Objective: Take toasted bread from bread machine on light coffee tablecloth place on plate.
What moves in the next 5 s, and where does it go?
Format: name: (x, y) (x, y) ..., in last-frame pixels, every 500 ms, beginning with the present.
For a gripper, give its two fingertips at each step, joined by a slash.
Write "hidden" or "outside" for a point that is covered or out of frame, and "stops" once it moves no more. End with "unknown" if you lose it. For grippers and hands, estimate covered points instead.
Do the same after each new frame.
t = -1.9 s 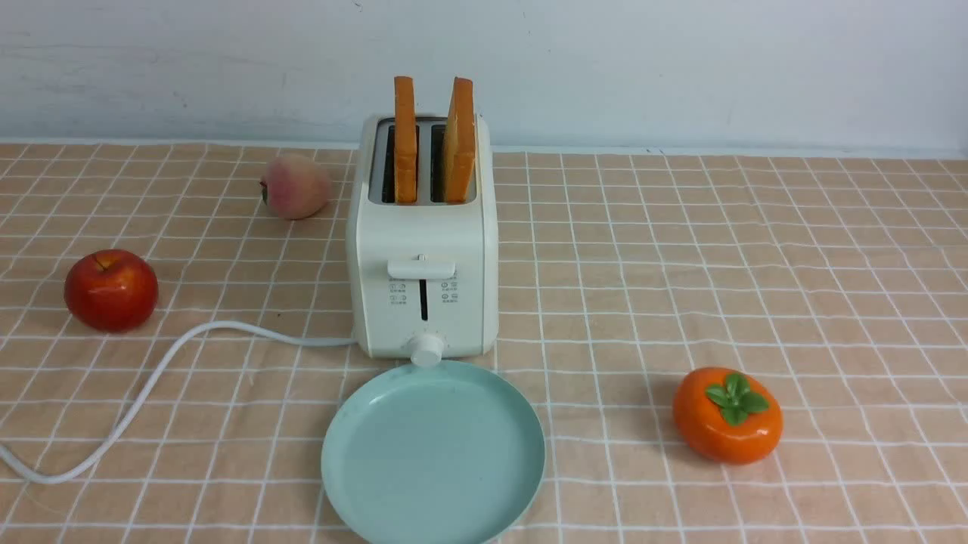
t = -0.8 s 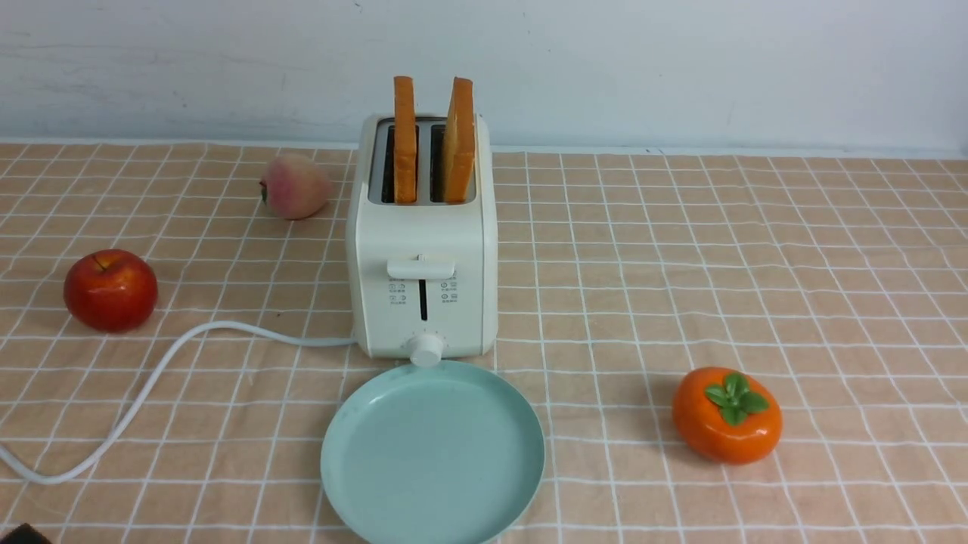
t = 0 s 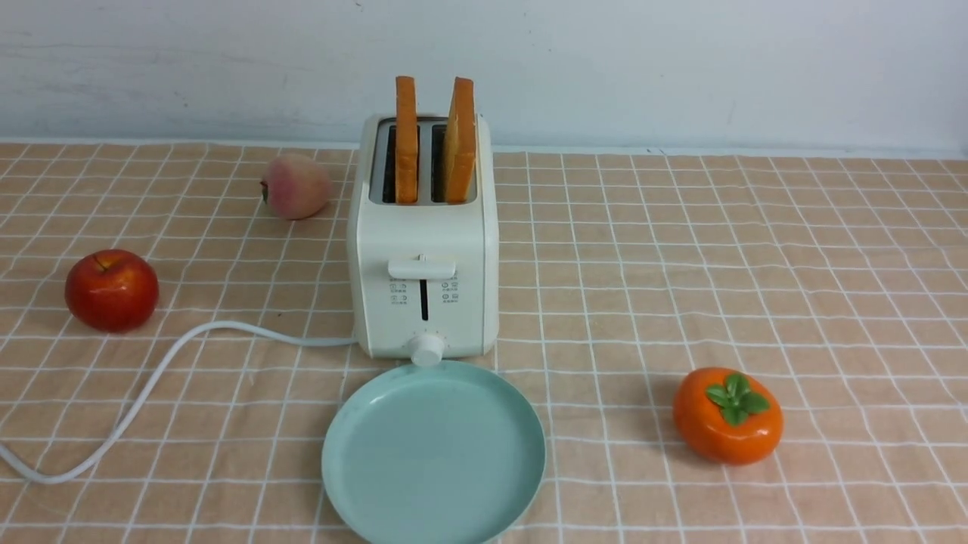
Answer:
toasted bread slice: (405, 145) (405, 145) (405, 145) (405, 145) (371, 45) (433, 325) (466, 411) (433, 458) stops
toasted bread slice: (460, 145) (460, 145) (460, 145) (460, 145) (460, 145) (460, 145) (460, 145) (460, 145) (460, 145) (460, 145) (481, 105)
robot's left gripper: outside (157, 257)/(157, 257) (355, 112)/(355, 112) (392, 146)/(449, 141) (344, 7)/(361, 6) (396, 301)/(411, 298) (442, 412)/(456, 406) (327, 437)/(362, 431) (171, 348)/(171, 348) (30, 477)/(30, 477) outside
robot's right gripper: outside outside (963, 428)/(966, 429) (962, 410)/(966, 411) (947, 429)/(953, 430) (942, 405)/(949, 407) (940, 407)/(950, 409) (939, 404)/(951, 407) (840, 250)/(853, 253) (497, 147)/(555, 148) (460, 137)/(471, 137)

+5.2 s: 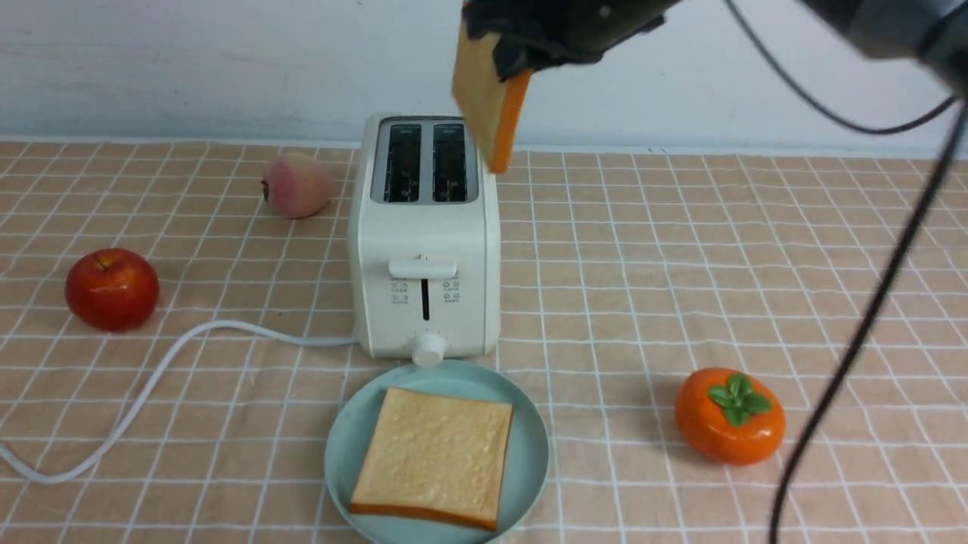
toasted bread slice: (490, 89) (672, 88) (459, 406) (414, 429) (431, 450) stops
robot's right gripper: (507, 56)/(520, 55) (703, 37)/(720, 34) (455, 362)/(465, 363) (448, 399)/(474, 405) (710, 282)/(719, 283) outside outside outside outside outside outside

